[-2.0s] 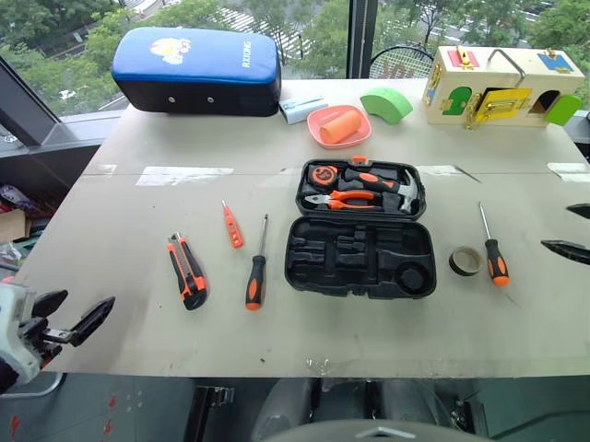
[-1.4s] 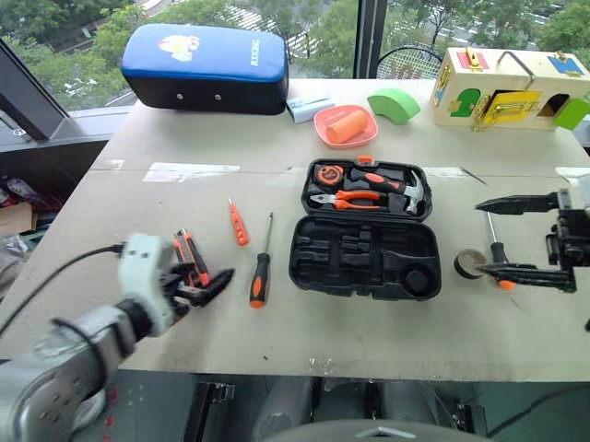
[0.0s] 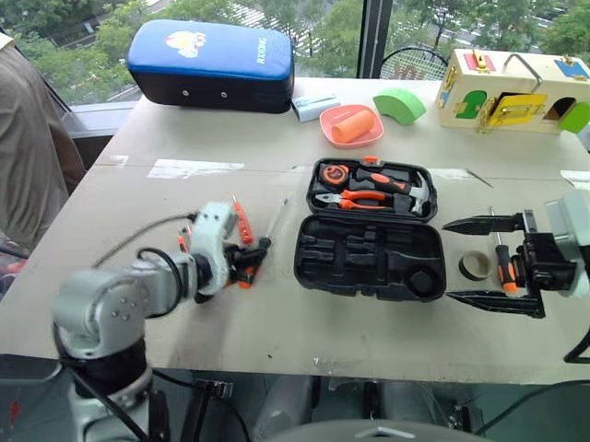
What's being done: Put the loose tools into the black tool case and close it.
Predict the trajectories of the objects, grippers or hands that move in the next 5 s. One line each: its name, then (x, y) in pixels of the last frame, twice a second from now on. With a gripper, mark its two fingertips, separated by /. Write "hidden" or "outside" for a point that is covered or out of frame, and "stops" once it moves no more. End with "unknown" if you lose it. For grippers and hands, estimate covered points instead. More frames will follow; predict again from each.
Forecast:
black and orange screwdriver: (261, 249) (297, 221) (328, 227) (349, 228) (351, 226) (352, 226) (351, 227) (348, 227) (354, 227) (346, 227) (348, 227)
black and orange screwdriver: (503, 255) (502, 253) (499, 250) (499, 249) (499, 248) (498, 247) (497, 248) (494, 247) (501, 250) (493, 246) (484, 245)
black tape roll: (476, 266) (473, 265) (471, 262) (471, 262) (471, 261) (470, 260) (470, 260) (467, 259) (473, 262) (465, 259) (468, 261)
left gripper: (258, 248)/(268, 251) (287, 218)/(293, 228) (319, 222)/(317, 232) (339, 225)/(334, 233) (345, 214)/(340, 227) (350, 208)/(347, 223) (352, 221)/(349, 226) (336, 215)/(334, 229) (317, 203)/(320, 251) (341, 213)/(337, 263) (339, 216)/(337, 267)
right gripper: (442, 227)/(444, 294) (452, 217)/(445, 273) (456, 216)/(442, 267) (454, 217)/(437, 266) (453, 219)/(435, 267) (450, 220)/(432, 268) (447, 222)/(430, 269) (459, 228)/(437, 272) (520, 260)/(486, 291) (545, 281)/(501, 300) (520, 268)/(480, 276)

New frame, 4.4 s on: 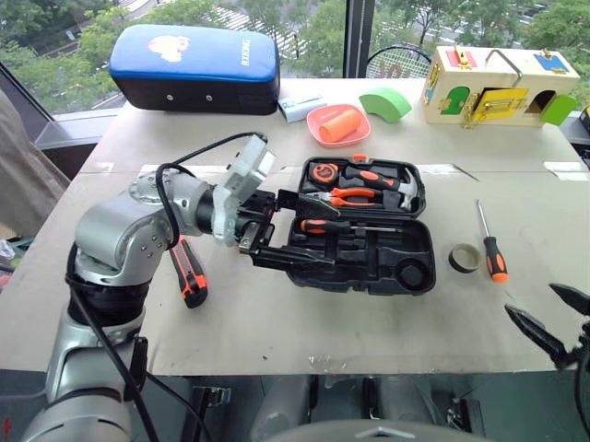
black and orange screwdriver: (492, 246) (495, 247) (439, 240) (384, 233) (370, 237) (372, 239) (371, 239) (365, 240) (361, 241) (371, 240) (366, 240)
orange voltage tester: hidden hidden hidden (231, 225) (229, 226) (229, 227) (230, 226) (224, 227) (218, 228) (232, 222) (225, 224)
black and orange utility knife: (188, 270) (191, 269) (189, 270) (187, 272) (183, 274) (183, 275) (184, 274) (179, 276) (174, 278) (188, 269) (182, 273)
left gripper: (340, 213)/(336, 262) (345, 215)/(341, 266) (318, 221)/(319, 270) (292, 228)/(297, 274) (277, 224)/(285, 270) (279, 218)/(289, 263) (280, 217)/(290, 262) (248, 230)/(266, 266) (206, 244)/(235, 269) (129, 275)/(174, 275) (187, 233)/(226, 229)
right gripper: (549, 284)/(504, 306) (532, 272)/(488, 279) (473, 252)/(447, 265) (414, 232)/(407, 251) (398, 227)/(402, 249) (400, 221)/(400, 253) (370, 215)/(366, 239) (364, 219)/(362, 236) (359, 212)/(358, 233) (354, 196)/(362, 252) (351, 199)/(354, 257)

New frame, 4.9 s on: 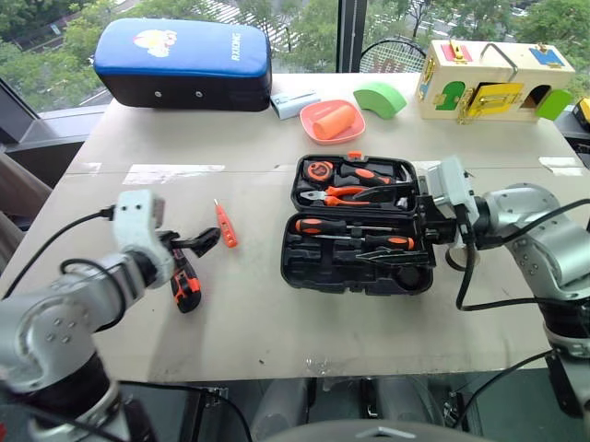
orange voltage tester: (225, 225) (227, 224) (228, 210) (248, 189) (319, 244) (330, 241) (325, 245) stops
left gripper: (180, 235)/(220, 229) (215, 224)/(248, 228) (220, 215)/(240, 218) (241, 192)/(250, 197) (307, 239)/(304, 250) (321, 235)/(316, 245) (315, 240)/(313, 252) (315, 240)/(315, 252) (320, 239)/(321, 247) (325, 237)/(326, 241) (322, 241)/(323, 246)
right gripper: (351, 197)/(355, 256) (352, 204)/(352, 262) (358, 210)/(357, 268) (372, 218)/(371, 275) (390, 232)/(383, 290) (394, 229)/(381, 284) (394, 224)/(380, 278) stops

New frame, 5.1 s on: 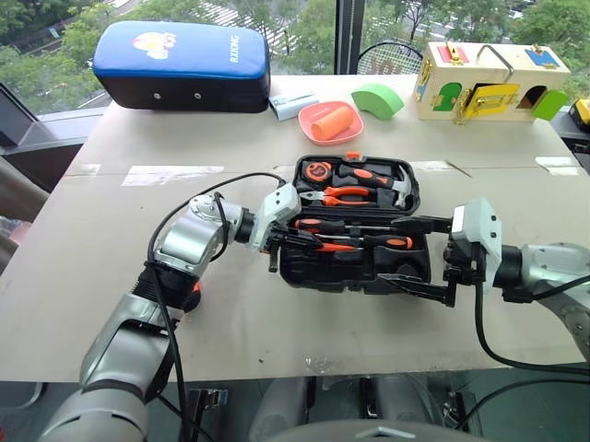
black and orange utility knife: (182, 273) (183, 273) (183, 273) (177, 276) (183, 271) (186, 270) (183, 272) (187, 262) (301, 243) (322, 259) (335, 271)
left gripper: (322, 241)/(323, 247) (317, 241)/(318, 247) (315, 238)/(316, 243) (295, 231)/(299, 238) (157, 292)/(196, 291) (137, 305)/(183, 298) (166, 274)/(205, 266) (175, 265)/(200, 262) (294, 238)/(297, 258) (317, 250)/(315, 272) (330, 260)/(325, 282)
right gripper: (390, 223)/(377, 275) (387, 224)/(373, 276) (383, 221)/(372, 274) (364, 212)/(358, 265) (340, 209)/(350, 271) (336, 213)/(348, 277) (339, 215)/(347, 279) (345, 214)/(351, 275) (380, 230)/(376, 293) (392, 228)/(380, 287) (398, 227)/(381, 283)

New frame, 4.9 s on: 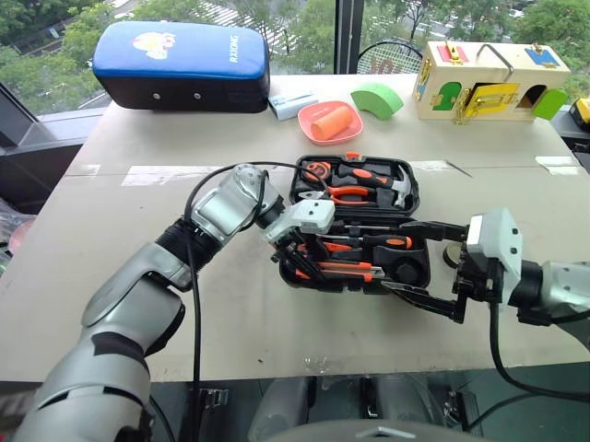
black tape roll: (459, 256) (460, 256) (460, 256) (461, 256) (462, 257) (458, 255) (462, 255) (466, 255) (425, 260) (416, 266) (413, 272)
left gripper: (330, 259)/(325, 282) (329, 263)/(325, 281) (329, 267)/(325, 280) (328, 271)/(325, 279) (328, 221)/(322, 254) (336, 222)/(330, 271) (344, 219)/(340, 271) (352, 214)/(348, 265) (343, 233)/(338, 284) (338, 244)/(332, 295) (337, 239)/(332, 291)
right gripper: (398, 227)/(381, 283) (397, 228)/(380, 284) (396, 230)/(379, 285) (395, 233)/(379, 286) (479, 257)/(454, 299) (515, 262)/(487, 300) (488, 258)/(468, 280) (455, 255)/(445, 262) (416, 264)/(407, 278) (407, 271)/(396, 285) (406, 264)/(400, 310)

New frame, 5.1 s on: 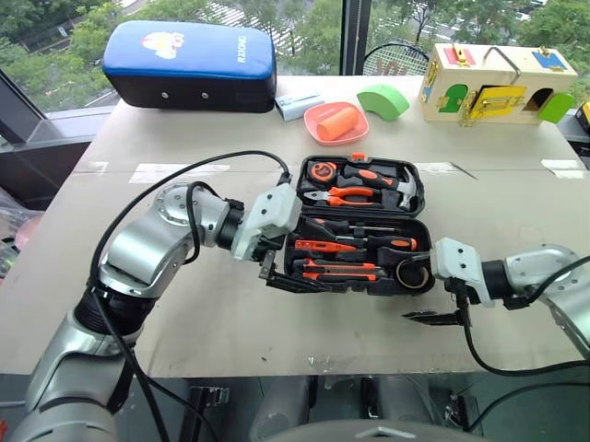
black and orange screwdriver: (346, 227) (347, 227) (337, 227) (327, 236) (326, 239) (330, 240) (339, 254) (338, 260) (333, 273) (332, 279) (332, 279)
black and orange screwdriver: (369, 240) (370, 240) (361, 239) (351, 249) (350, 255) (354, 257) (367, 266) (365, 272) (360, 286) (360, 292) (360, 292)
orange voltage tester: (329, 246) (330, 246) (322, 247) (306, 252) (308, 261) (312, 261) (324, 279) (323, 286) (316, 300) (315, 307) (315, 307)
black and orange utility knife: (340, 271) (341, 271) (333, 272) (318, 275) (317, 286) (321, 288) (339, 306) (338, 313) (330, 330) (329, 338) (329, 338)
black tape roll: (412, 274) (413, 274) (405, 273) (397, 279) (391, 293) (395, 295) (418, 299) (416, 306) (411, 325) (411, 331) (411, 331)
black tool case: (360, 227) (360, 227) (352, 226) (341, 234) (340, 239) (344, 240) (356, 251) (354, 258) (348, 272) (348, 277) (348, 277)
left gripper: (336, 238)/(333, 289) (260, 234)/(267, 245) (278, 233)/(278, 240) (265, 260)/(265, 269) (249, 252)/(251, 257) (267, 248)/(267, 255) (277, 271)/(277, 279) (278, 264)/(277, 272) (274, 265)/(274, 273) (279, 259)/(280, 267) (292, 234)/(296, 239)
right gripper: (406, 262)/(401, 316) (443, 228)/(436, 249) (421, 231)/(422, 239) (418, 257)/(420, 267) (424, 249)/(424, 255) (410, 239)/(412, 247) (428, 256)/(431, 266) (427, 258)/(429, 268) (423, 270)/(425, 279) (420, 260)/(421, 268) (413, 227)/(414, 232)

